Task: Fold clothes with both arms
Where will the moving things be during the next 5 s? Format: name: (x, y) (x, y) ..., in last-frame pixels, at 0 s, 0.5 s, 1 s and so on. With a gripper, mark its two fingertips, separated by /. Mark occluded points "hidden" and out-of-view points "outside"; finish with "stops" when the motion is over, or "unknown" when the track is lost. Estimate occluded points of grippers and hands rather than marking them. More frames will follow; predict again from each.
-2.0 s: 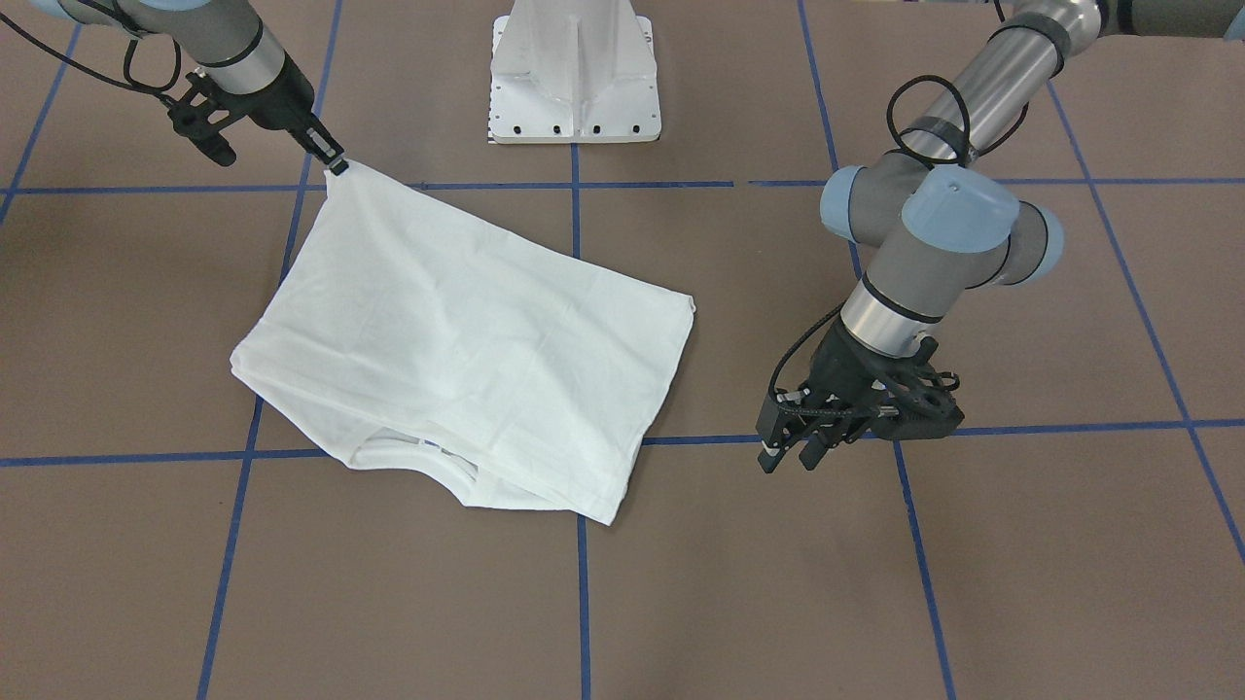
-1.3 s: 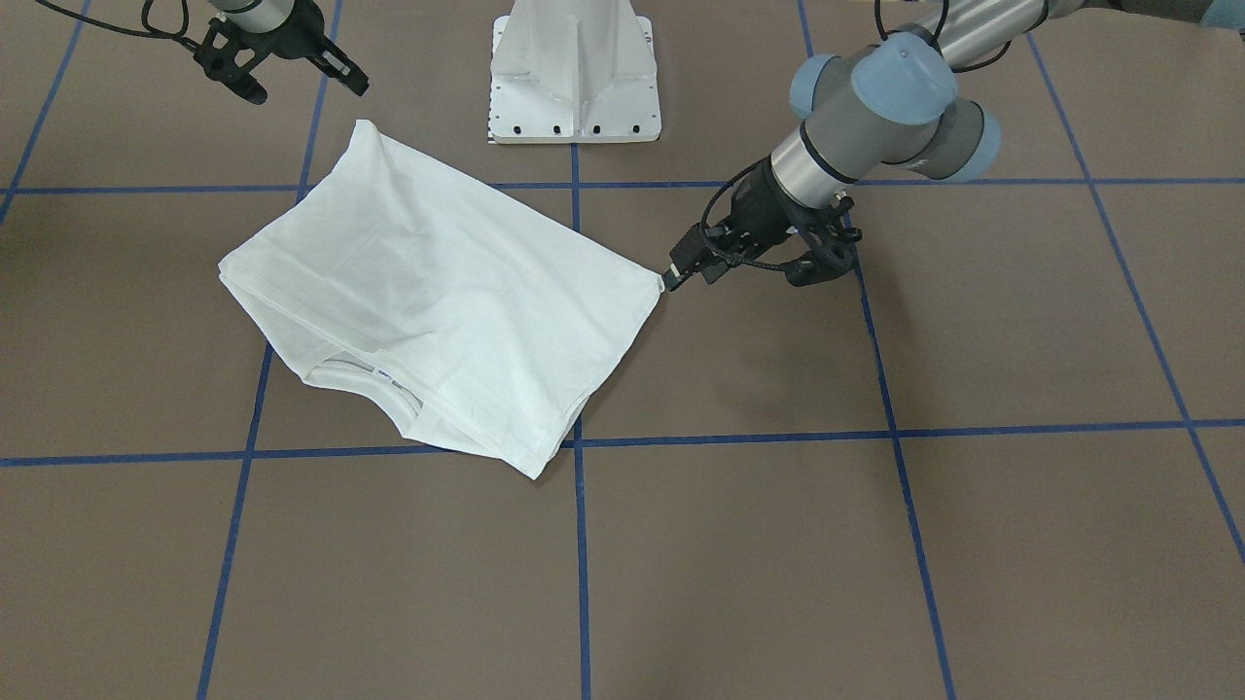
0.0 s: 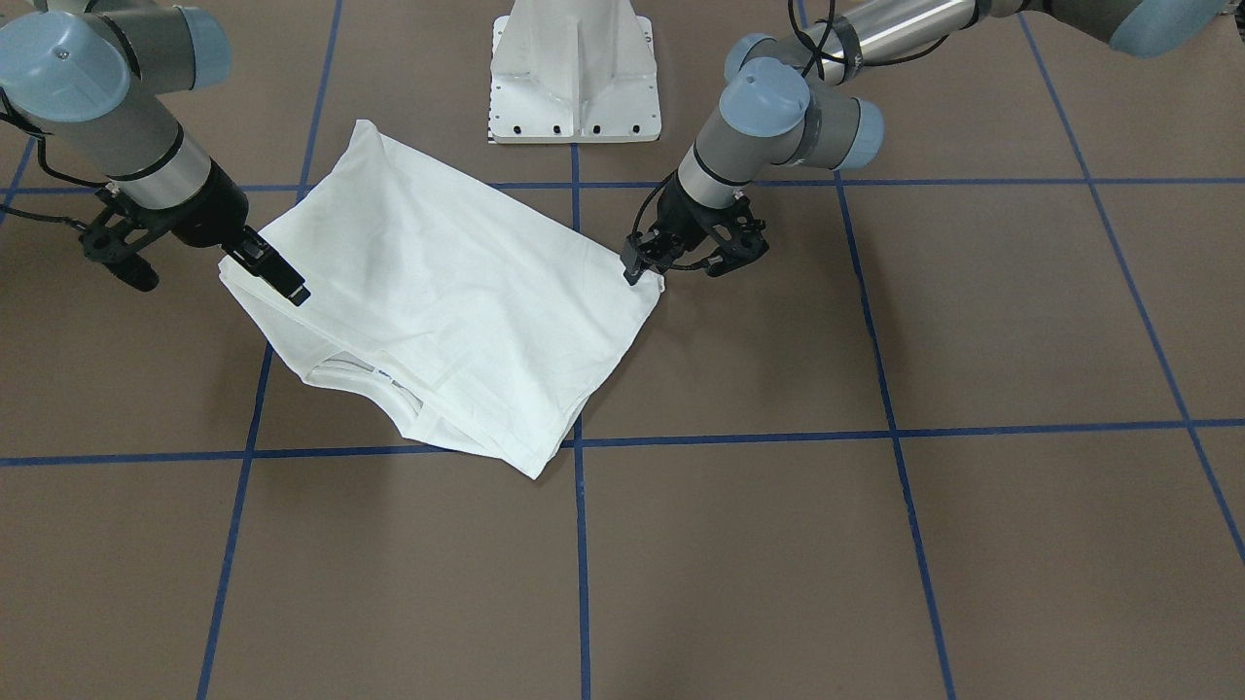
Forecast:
white T-shirt: (440, 305) (453, 309) (468, 314) (530, 382) (575, 430) stops
robot's left gripper: (658, 270)/(628, 281) (661, 295)/(655, 297) (704, 345)/(703, 345) (733, 494)/(733, 494) (739, 589)/(733, 591) (747, 572)/(710, 586) (774, 517)/(737, 527) (779, 504)/(741, 512) (773, 497)/(735, 504) stops
robot's right gripper: (303, 299)/(259, 264) (304, 300)/(260, 264) (312, 299)/(267, 264) (319, 299)/(275, 265) (334, 297)/(288, 265) (417, 287)/(369, 259) (471, 276)/(427, 247) (484, 277)/(442, 248) (480, 275)/(440, 247) (477, 274)/(444, 251) (477, 272)/(449, 252)

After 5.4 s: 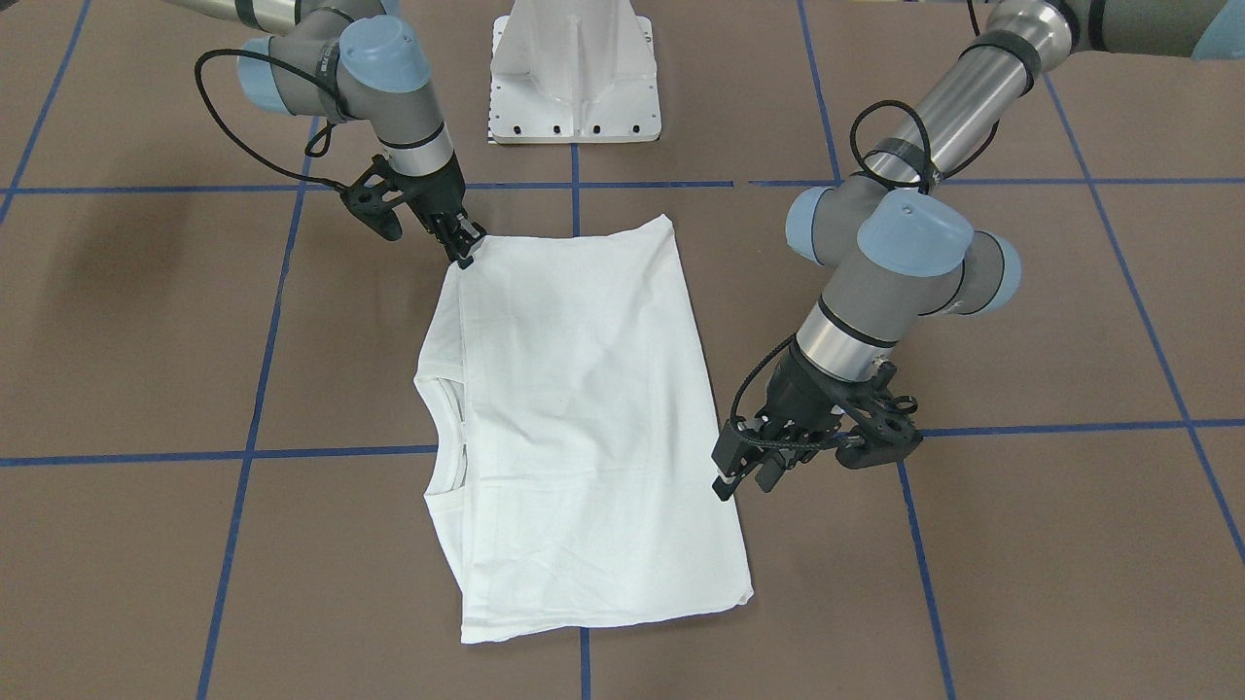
white T-shirt: (578, 434) (574, 428) (564, 412) (557, 400) (555, 395) (552, 388) (548, 375) (544, 366) (541, 381) (540, 400) (547, 435)
robot's left gripper: (761, 488)/(721, 495) (748, 478)/(709, 484) (726, 375)/(691, 378) (671, 233)/(637, 239) (663, 214)/(630, 222) (658, 205)/(629, 212) (643, 208)/(641, 208) (633, 161)/(632, 161) (645, 166)/(643, 166) (654, 307)/(652, 308) (673, 453)/(671, 454)
robot's right gripper: (468, 268)/(454, 258) (460, 258)/(457, 256) (450, 242)/(448, 241) (447, 224)/(445, 222) (447, 218)/(445, 217) (450, 215)/(447, 214) (450, 214)/(448, 213) (442, 173)/(440, 172) (413, 185)/(411, 184) (403, 324)/(400, 322) (420, 445)/(417, 443)

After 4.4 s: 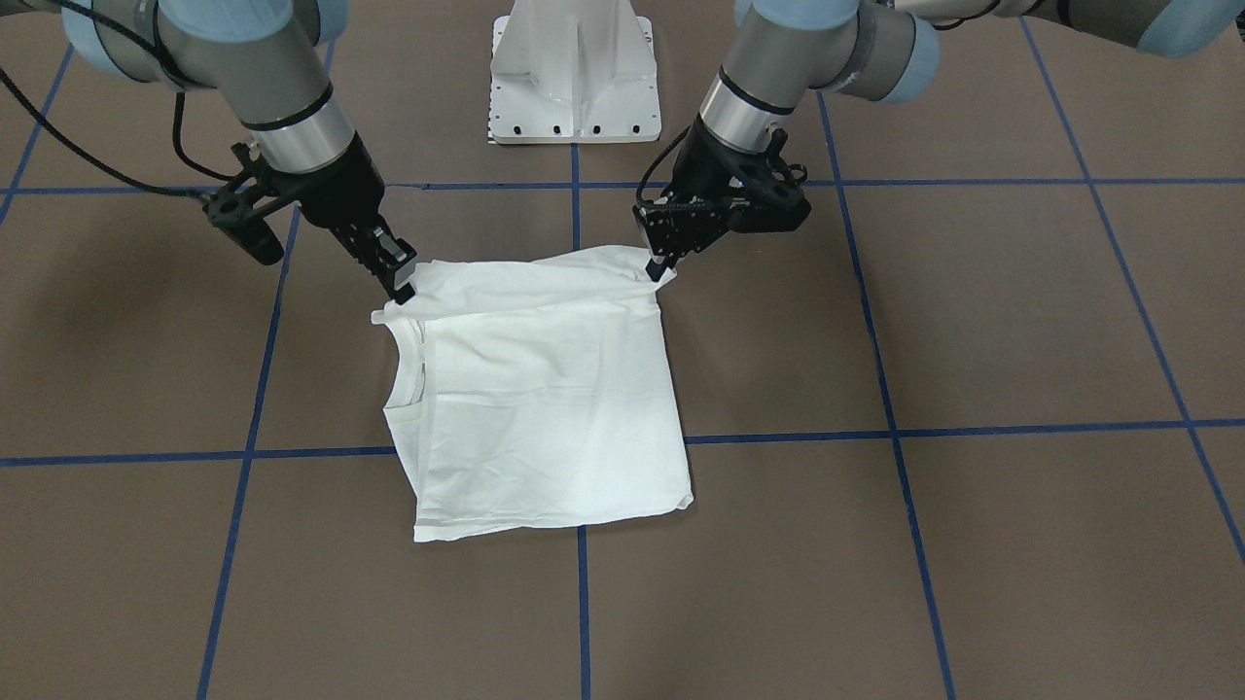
white T-shirt: (539, 393) (546, 428) (546, 449) stops
robot's left gripper: (656, 277)/(654, 277) (664, 429)/(661, 429) (735, 526)/(712, 529) (810, 544)/(760, 546) (970, 498)/(916, 483) (1174, 400)/(1109, 379) outside/(1230, 275) outside outside outside outside
robot's right gripper: (406, 299)/(403, 297) (415, 420)/(412, 418) (416, 532)/(387, 514) (302, 581)/(232, 552) (57, 566)/outside outside outside outside outside outside outside

